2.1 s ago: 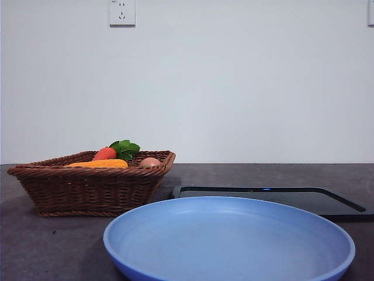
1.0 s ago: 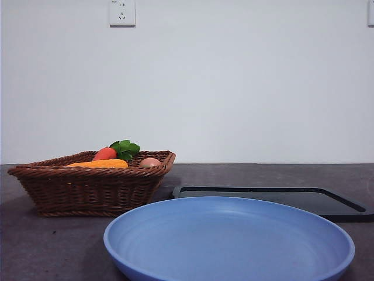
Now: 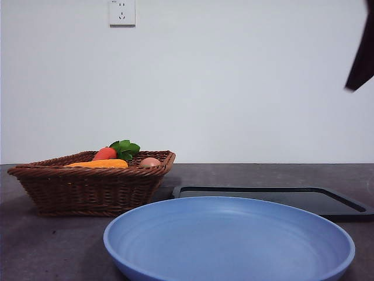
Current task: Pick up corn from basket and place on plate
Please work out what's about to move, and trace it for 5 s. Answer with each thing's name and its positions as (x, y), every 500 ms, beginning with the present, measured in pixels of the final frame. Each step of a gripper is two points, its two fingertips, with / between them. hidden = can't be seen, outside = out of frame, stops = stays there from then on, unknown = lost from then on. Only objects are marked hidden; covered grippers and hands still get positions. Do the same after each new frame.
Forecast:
blue plate: (229, 245) (229, 245) (229, 245) (247, 236) (271, 102) (278, 54) (278, 53) (278, 63) (260, 92) (216, 127) (209, 136)
orange-yellow corn cob: (96, 169) (96, 169) (96, 169) (96, 169) (96, 169) (96, 169) (97, 169) (93, 161) (110, 141) (171, 123) (195, 123)
left gripper: outside outside outside outside (46, 104)/(83, 93) (89, 155)/(119, 161) (93, 164)/(121, 169) (90, 156)/(116, 165) (109, 133)/(139, 145) (165, 114)/(206, 120) (178, 116)/(228, 112)
right gripper: (349, 89)/(373, 108) (299, 187)/(331, 200) (300, 234)/(310, 235) (312, 200)/(320, 201) (343, 85)/(352, 89) (358, 46)/(366, 52) (357, 46)/(365, 51) (357, 51)/(365, 56) (336, 78)/(344, 82) (285, 121)/(293, 124) (276, 132)/(284, 133)

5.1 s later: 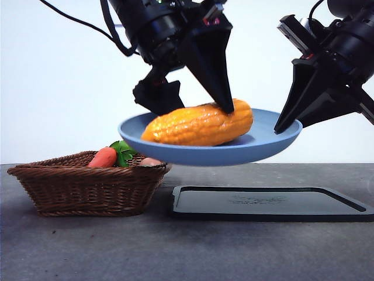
blue plate: (210, 136) (228, 126) (252, 158) (261, 188) (261, 191) stops
orange-yellow corn cob: (198, 125) (230, 119) (260, 156) (268, 185) stops
left gripper: (178, 117)/(230, 112) (160, 47)/(210, 58) (149, 7)/(197, 30) (149, 2)/(198, 26) (148, 3)/(197, 26) (144, 2)/(194, 26) (138, 1)/(202, 14) (154, 0)/(219, 4) outside outside outside
right gripper: (277, 132)/(285, 133) (294, 125)/(300, 128) (312, 157)/(318, 161) (315, 183)/(324, 195) (325, 136)/(343, 156) (355, 59)/(371, 80) outside outside outside outside outside

